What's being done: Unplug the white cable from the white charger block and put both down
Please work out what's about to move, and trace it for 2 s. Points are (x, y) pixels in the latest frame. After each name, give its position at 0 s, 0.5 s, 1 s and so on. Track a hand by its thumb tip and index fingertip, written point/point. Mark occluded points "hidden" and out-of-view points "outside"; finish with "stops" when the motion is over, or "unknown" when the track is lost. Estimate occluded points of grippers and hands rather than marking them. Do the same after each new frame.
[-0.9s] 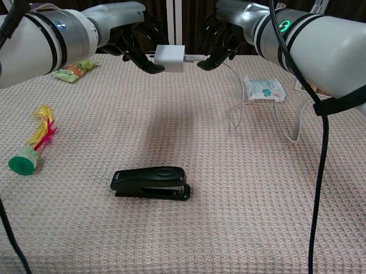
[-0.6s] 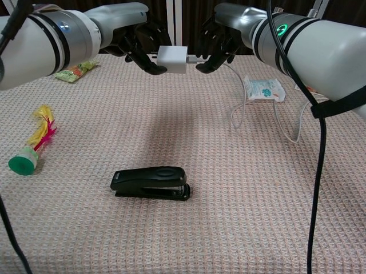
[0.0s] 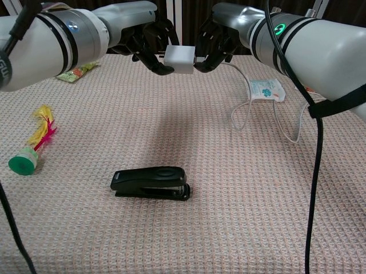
white charger block: (179, 59) (175, 61) (142, 71) (130, 92) (134, 99)
white cable: (259, 102) (258, 102) (268, 105) (268, 108) (272, 117)
left robot hand: (173, 70)/(177, 45) (169, 73)/(172, 48) (137, 82)/(140, 58) (123, 103)/(129, 80) (45, 64)/(54, 35)
right robot hand: (195, 66)/(197, 54) (193, 64)/(197, 54) (219, 60)/(223, 50) (218, 77)/(220, 68) (270, 58)/(289, 29)

